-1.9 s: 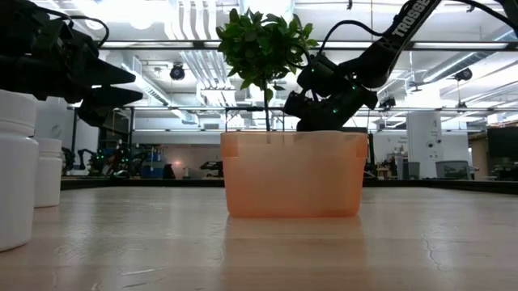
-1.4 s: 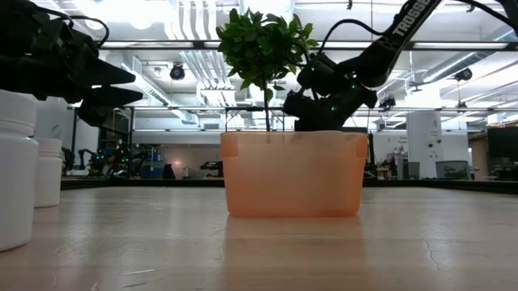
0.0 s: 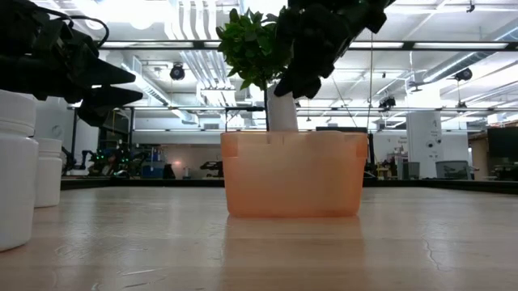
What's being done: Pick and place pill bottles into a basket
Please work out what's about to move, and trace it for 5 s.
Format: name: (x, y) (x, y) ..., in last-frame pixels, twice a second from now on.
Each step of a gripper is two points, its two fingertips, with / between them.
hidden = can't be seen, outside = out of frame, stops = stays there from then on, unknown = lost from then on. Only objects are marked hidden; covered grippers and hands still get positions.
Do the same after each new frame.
white pill bottle: (282, 112) (289, 126) (295, 140) (299, 151) hidden hidden hidden hidden hidden hidden hidden
robot's right gripper: (277, 94)/(276, 101) (280, 103)/(279, 111) (288, 119)/(287, 126) (293, 130)/(292, 136) (299, 139)/(298, 145) (299, 139)/(298, 146) (299, 139)/(298, 146) (299, 138)/(297, 145) (282, 115)/(281, 126) (283, 67)/(280, 83) (328, 22)/(322, 40)

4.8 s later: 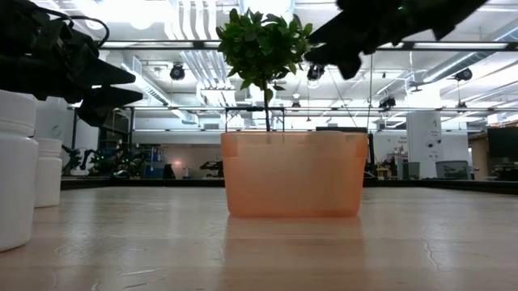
robot's left gripper: (140, 97)/(134, 83) (140, 97)/(134, 83) (140, 97)/(134, 83) (140, 97)/(134, 83) (140, 97)/(134, 83) (140, 97)/(134, 83) (140, 97)/(134, 83) (140, 97)/(134, 83) (140, 94)/(135, 79) (140, 40)/(132, 16) outside
robot's right gripper: (307, 42)/(303, 58) outside/(349, 3) outside/(382, 3) outside (423, 4)/(408, 25) (418, 26)/(404, 44) (416, 66)/(403, 81) stops

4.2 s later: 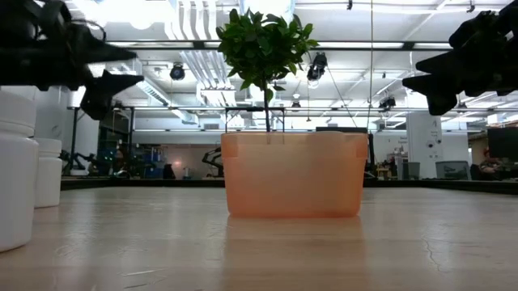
robot's left gripper: (142, 76)/(136, 56) (127, 6)/outside outside outside outside outside outside outside outside stops

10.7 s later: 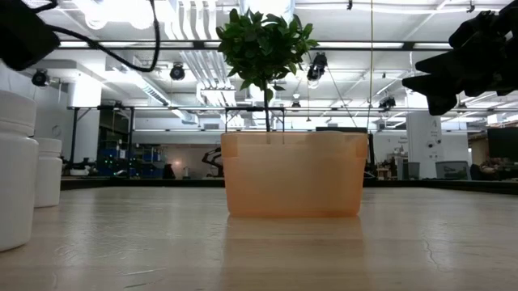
white pill bottle: hidden (33, 116) (148, 91) (241, 66) (248, 84) (256, 92) (261, 114) (265, 135) (259, 154) hidden hidden
robot's left gripper: outside (37, 86)/(38, 71) (157, 72)/(151, 58) (232, 57)/(228, 43) (241, 65)/(237, 51) (249, 77)/(245, 64) (256, 112)/(252, 102) (259, 113)/(256, 103) (249, 134)/(245, 127) (245, 140)/(241, 127) (246, 95)/(251, 71)

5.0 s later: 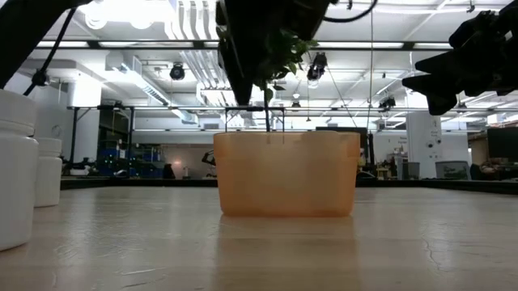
white pill bottle: (41, 172) (41, 172) (41, 172) (41, 172) (41, 172) (41, 172) (41, 172) (41, 172) (53, 163) (88, 137) (161, 93)
robot's left gripper: (246, 95)/(251, 71) (208, 74)/(228, 57) (153, 80)/(177, 66) (85, 92)/(115, 85) (54, 113)/(83, 111) (40, 127)/(67, 127) (30, 144)/(57, 146) (31, 148)/(55, 149) (40, 144)/(53, 144) (87, 111)/(100, 105) (154, 75)/(165, 64)

